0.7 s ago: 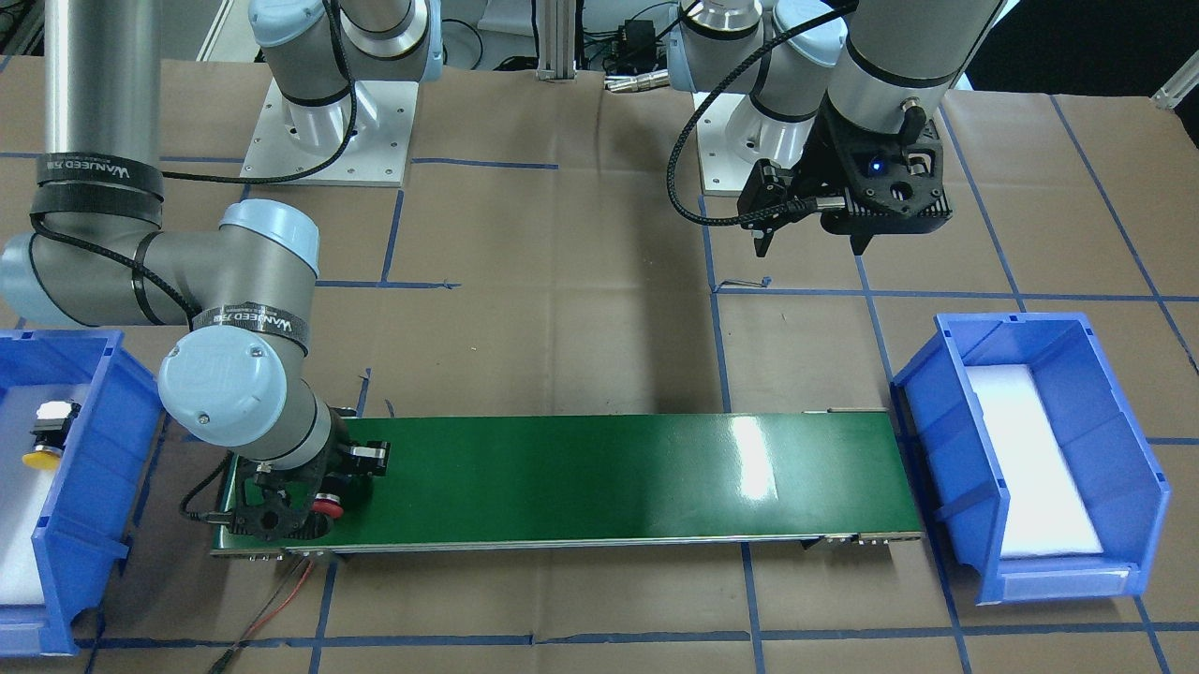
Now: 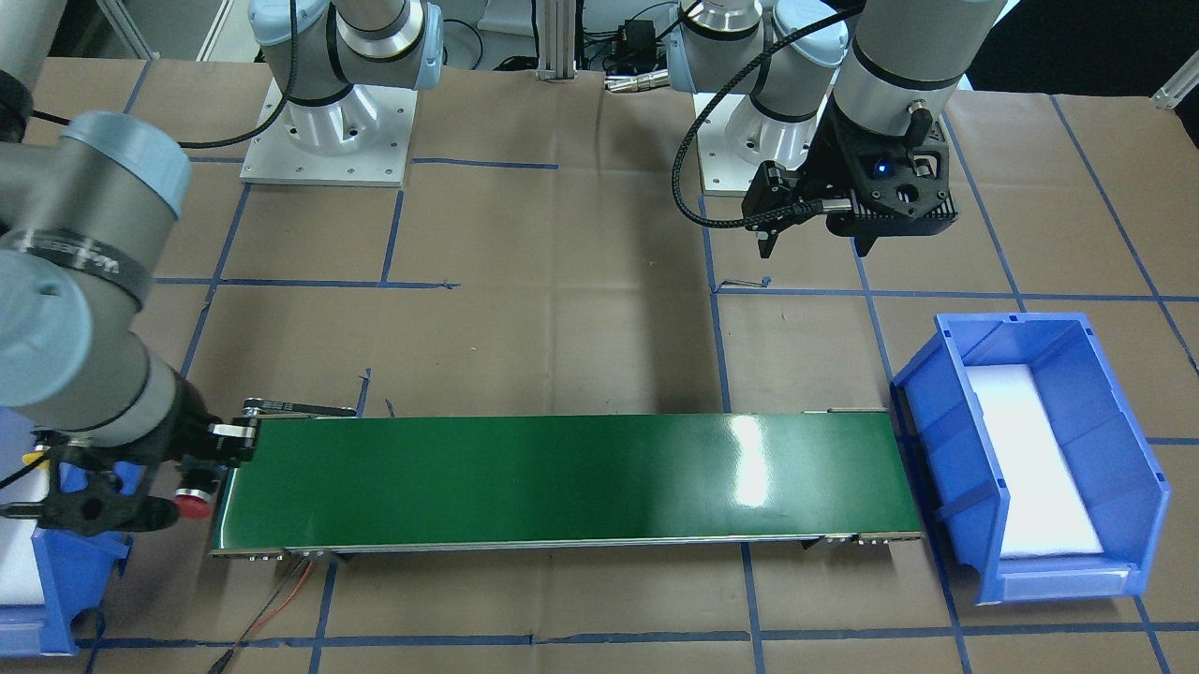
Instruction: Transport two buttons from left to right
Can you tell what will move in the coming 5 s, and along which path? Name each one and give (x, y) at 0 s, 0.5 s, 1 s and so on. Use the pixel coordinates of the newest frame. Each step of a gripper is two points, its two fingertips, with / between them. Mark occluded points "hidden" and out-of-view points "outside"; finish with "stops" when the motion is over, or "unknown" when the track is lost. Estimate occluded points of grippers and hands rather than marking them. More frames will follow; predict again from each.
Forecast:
red push button: (195, 491) hidden hidden hidden hidden (11, 532) stops
robot's right gripper: (237, 456)/(196, 454) (2, 461)/outside outside (10, 502)/outside (38, 510)/(1, 514) (49, 514)/outside (10, 519)/outside outside (125, 358)/(20, 352) (310, 271)/(209, 271) (317, 223)/(217, 219)

